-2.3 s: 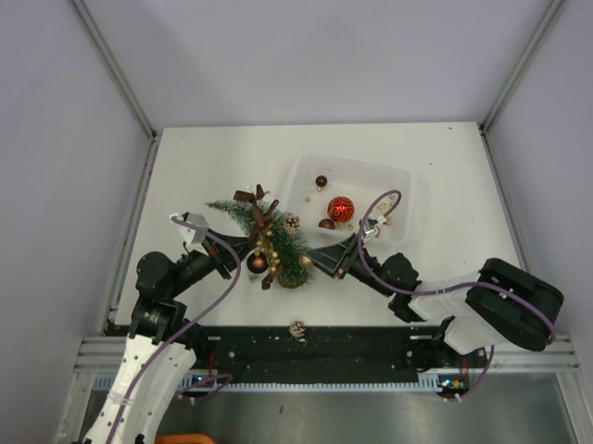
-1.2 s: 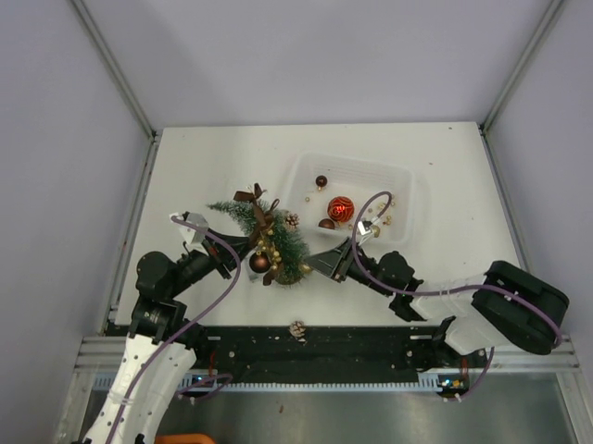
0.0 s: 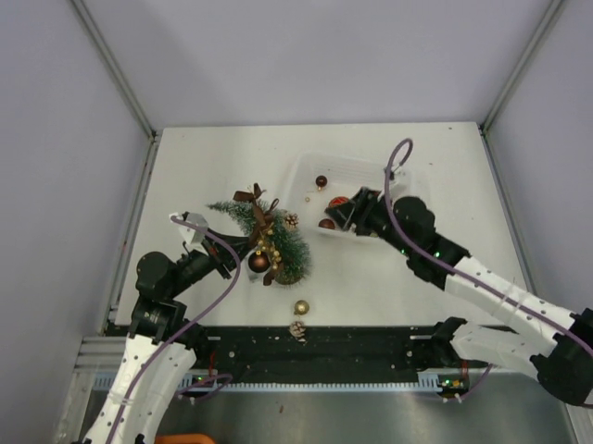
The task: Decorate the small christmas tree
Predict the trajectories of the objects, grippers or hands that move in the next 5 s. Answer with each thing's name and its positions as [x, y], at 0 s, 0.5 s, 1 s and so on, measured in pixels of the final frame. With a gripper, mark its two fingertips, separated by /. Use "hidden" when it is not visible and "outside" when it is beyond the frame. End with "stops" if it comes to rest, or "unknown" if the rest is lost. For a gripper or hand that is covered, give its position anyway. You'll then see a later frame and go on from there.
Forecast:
small decorated christmas tree: [271, 239] [271, 240] [271, 239] [271, 239] [271, 239] [272, 238] [274, 238] [277, 237] [282, 237] stops
small gold bauble: [301, 307] [316, 325] stops
large red bauble with gold swirls: [340, 209] [340, 209] [340, 209] [343, 209] [348, 202] [352, 201] [356, 201] [356, 202] [355, 203] [347, 175] [334, 121]
robot's left gripper: [257, 240]/[257, 240] [256, 240]/[256, 240] [257, 241]/[257, 241] [257, 241]/[257, 241] [256, 241]/[256, 241] [258, 242]/[258, 242] [261, 237]/[261, 237] [265, 236]/[265, 236] [273, 239]/[273, 239] stops
robot's right gripper: [327, 210]/[340, 210] [337, 196]/[367, 195] [334, 209]/[364, 208] [336, 217]/[362, 216] [340, 208]/[358, 207] [321, 131]/[340, 128] [314, 122]/[348, 119] [340, 199]/[370, 199] [343, 200]/[369, 200] [343, 199]/[366, 199] [324, 120]/[348, 119]

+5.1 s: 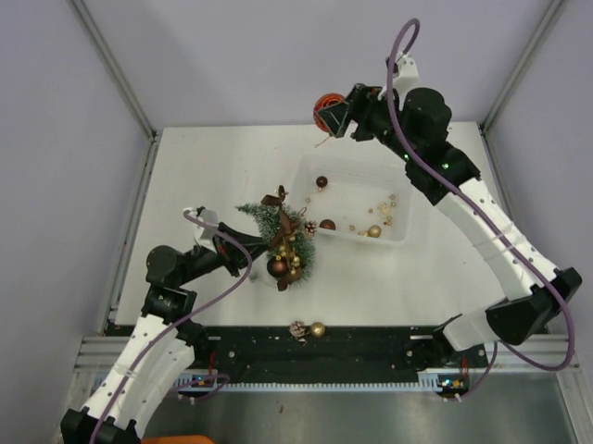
large red bauble with gold swirls: [332, 113] [283, 127] [265, 157] [255, 163] [244, 168] [232, 177] [229, 180] [230, 180] [235, 179] [242, 182] [257, 177]
robot's right gripper: [320, 113]/[343, 111] [269, 132]/[286, 121] [254, 160]/[268, 151] [253, 163]/[264, 152] [236, 174]/[244, 162] [229, 180]/[236, 169] [225, 184]/[233, 173] [226, 183]/[234, 173] [229, 183]/[239, 172] [237, 184]/[247, 173] [253, 184]/[263, 174]

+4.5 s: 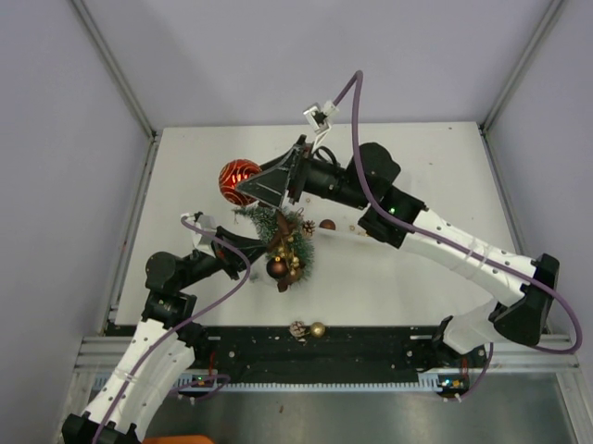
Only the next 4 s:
large red bauble with gold swirls: [242, 182] [257, 177] [269, 172] [260, 174] [234, 187] [234, 195] [226, 202] [221, 205] [221, 207]
robot's right gripper: [237, 185]/[247, 174] [253, 184]/[263, 174] [264, 174]/[275, 165] [273, 167]/[285, 160] [281, 163]/[293, 160] [291, 161]/[303, 157] [301, 166]/[314, 163] [311, 170]/[328, 169] unknown

